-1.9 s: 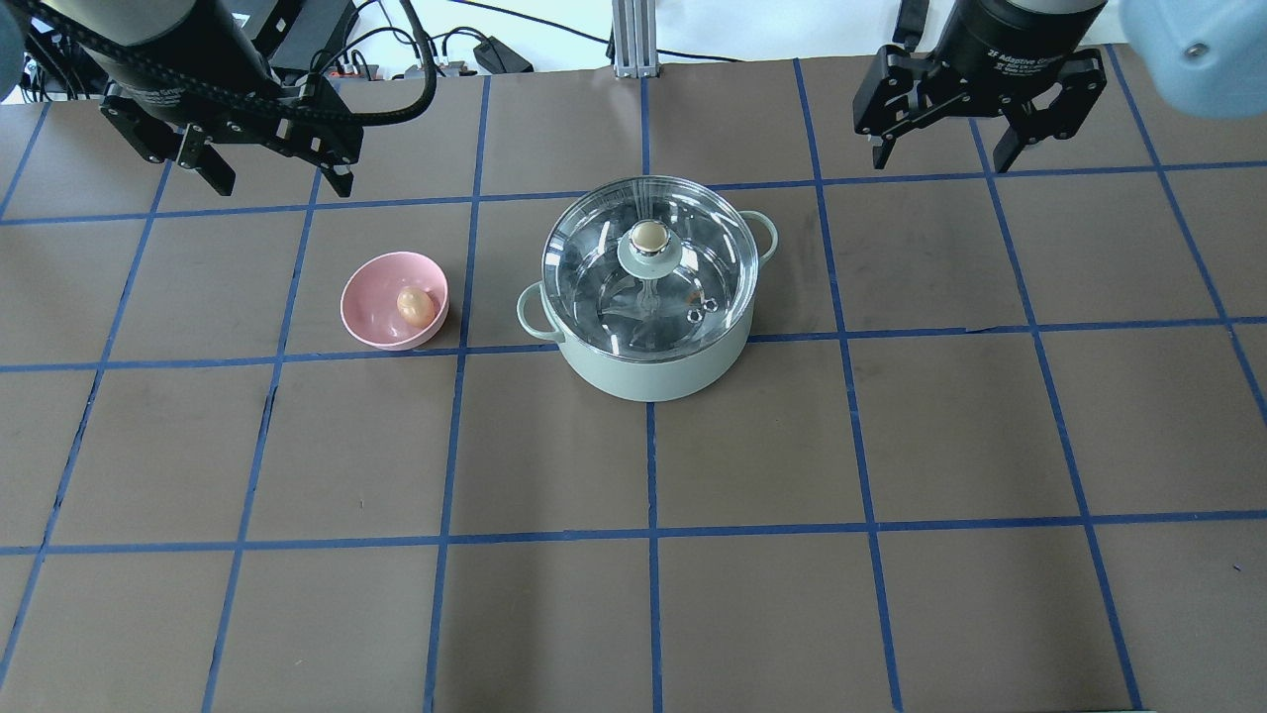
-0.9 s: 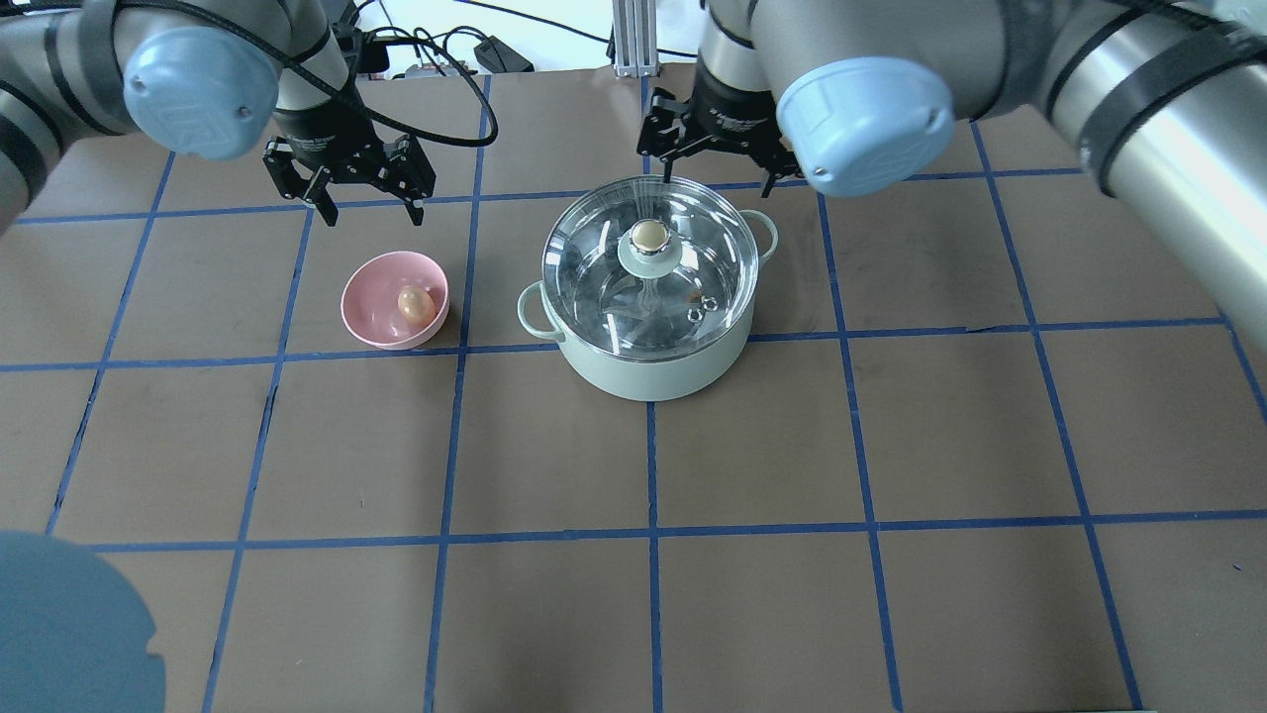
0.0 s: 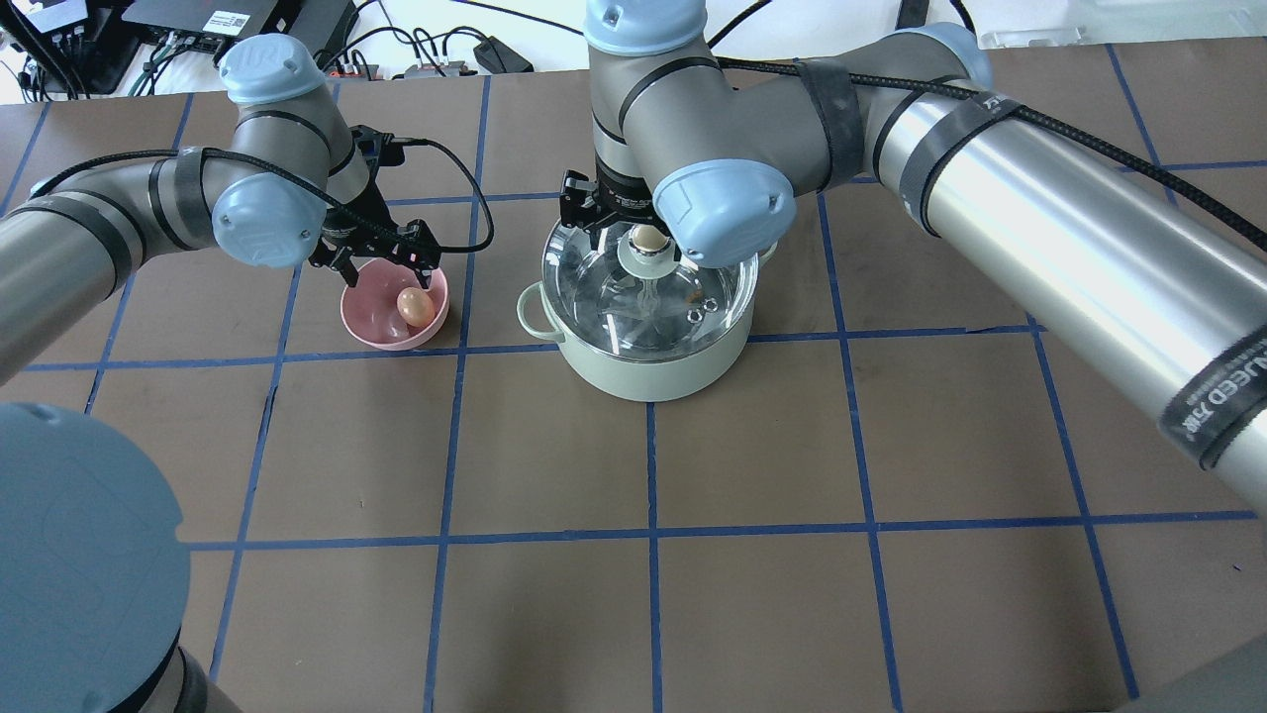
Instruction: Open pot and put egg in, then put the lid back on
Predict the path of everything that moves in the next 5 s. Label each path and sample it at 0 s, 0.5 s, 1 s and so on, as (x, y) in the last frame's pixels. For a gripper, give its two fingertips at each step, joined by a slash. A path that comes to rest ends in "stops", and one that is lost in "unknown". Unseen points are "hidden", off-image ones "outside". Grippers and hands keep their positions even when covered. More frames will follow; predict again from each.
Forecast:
glass pot lid: (649, 267) (647, 267) (647, 266) (684, 236) (831, 191) (1003, 170) (1050, 170) stops
brown egg: (416, 305) (414, 306) (414, 307) (412, 308) (405, 310) (399, 309) (398, 291) (457, 253) (551, 236) (627, 250) (636, 287)
robot's left gripper: (357, 277)/(423, 279) (360, 296)/(426, 297) (364, 302)/(430, 303) (369, 306)/(430, 307) (379, 308)/(425, 310) (388, 311)/(419, 311) (370, 290)/(403, 291) (393, 258)/(430, 256) (541, 221)/(580, 215) (614, 251)/(649, 247) (615, 281)/(648, 279)
robot's right gripper: (604, 242)/(682, 253) (616, 250)/(680, 256) (633, 251)/(675, 253) (651, 225)/(695, 227) (797, 162)/(846, 161) (998, 142)/(1051, 138) (1044, 141)/(1098, 136) stops

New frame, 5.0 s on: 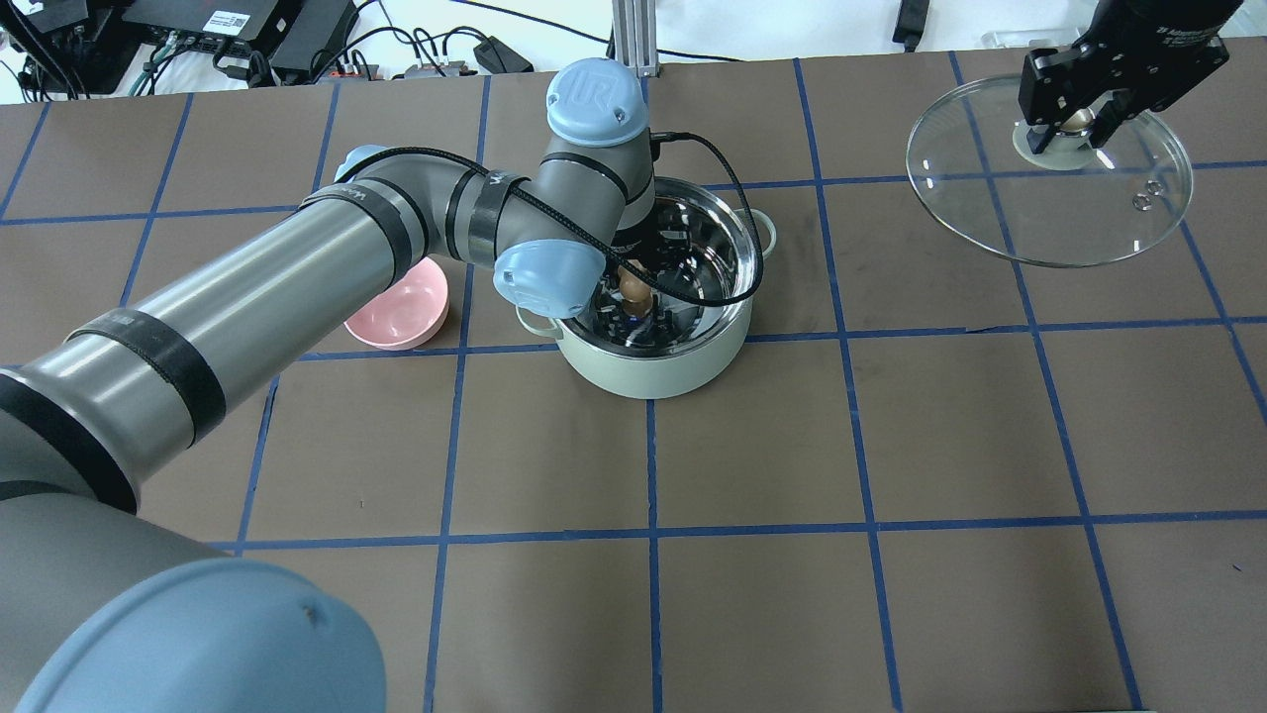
glass pot lid: (1049, 170) (1049, 170) (1049, 170) (1049, 170) (1038, 169) (963, 172) (839, 196) (704, 228) (637, 254) (639, 266) (641, 267)
brown egg: (636, 287) (641, 283) (648, 280) (660, 284) (665, 285) (663, 283) (657, 280) (650, 278) stops
robot's left gripper: (615, 280)/(648, 277) (612, 284)/(650, 281) (596, 279)/(666, 273) (592, 267)/(665, 261) (550, 260)/(635, 253) (403, 236)/(493, 229) (320, 235)/(417, 226) (319, 232)/(420, 225) stops
robot's right gripper: (1045, 142)/(1099, 137) (1044, 142)/(1098, 136) (1043, 142)/(1097, 137) (1043, 141)/(1097, 136) (1039, 140)/(1093, 136) (963, 140)/(1018, 141) (811, 156)/(861, 163) (675, 191)/(719, 201) (620, 228)/(661, 239) (620, 249)/(661, 258) (624, 253)/(665, 261)

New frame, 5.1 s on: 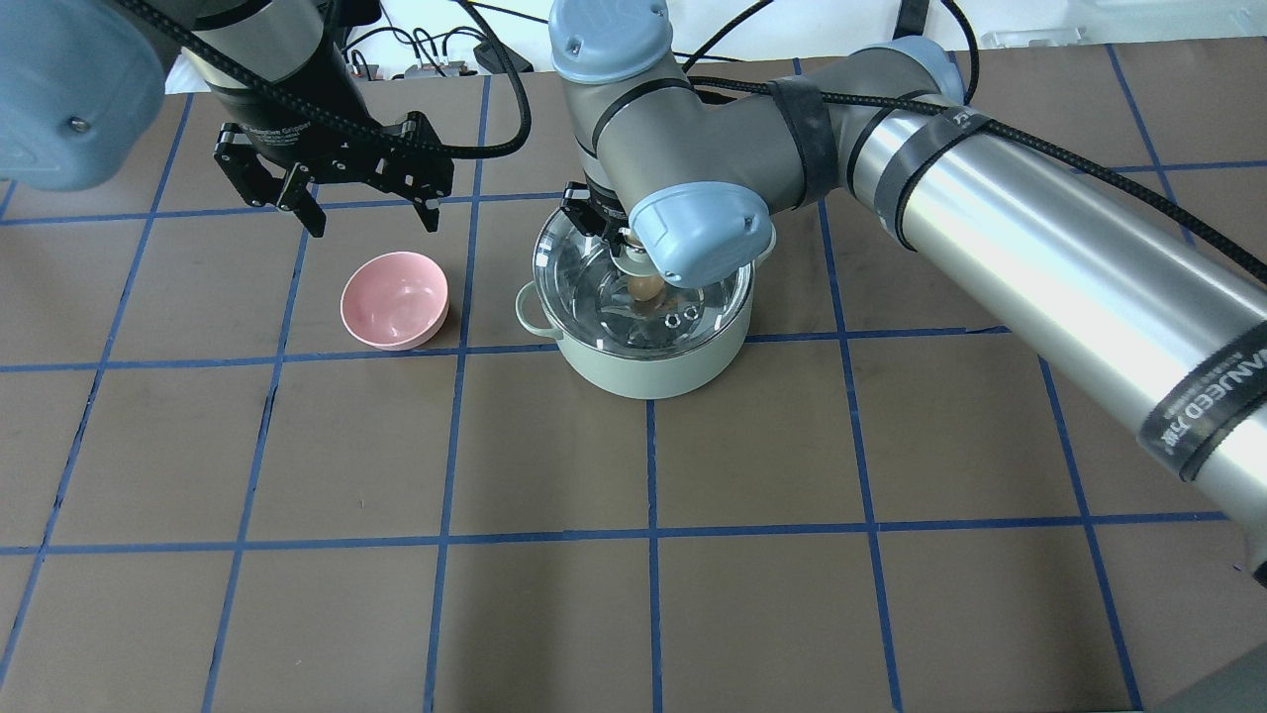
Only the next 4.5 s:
robot's right gripper: (626, 251)/(667, 259) (634, 240)/(676, 248) (634, 242)/(676, 249) (632, 246)/(673, 254) (628, 243)/(684, 253) (694, 186)/(783, 196) (850, 163)/(961, 161) (881, 172)/(996, 163) stops

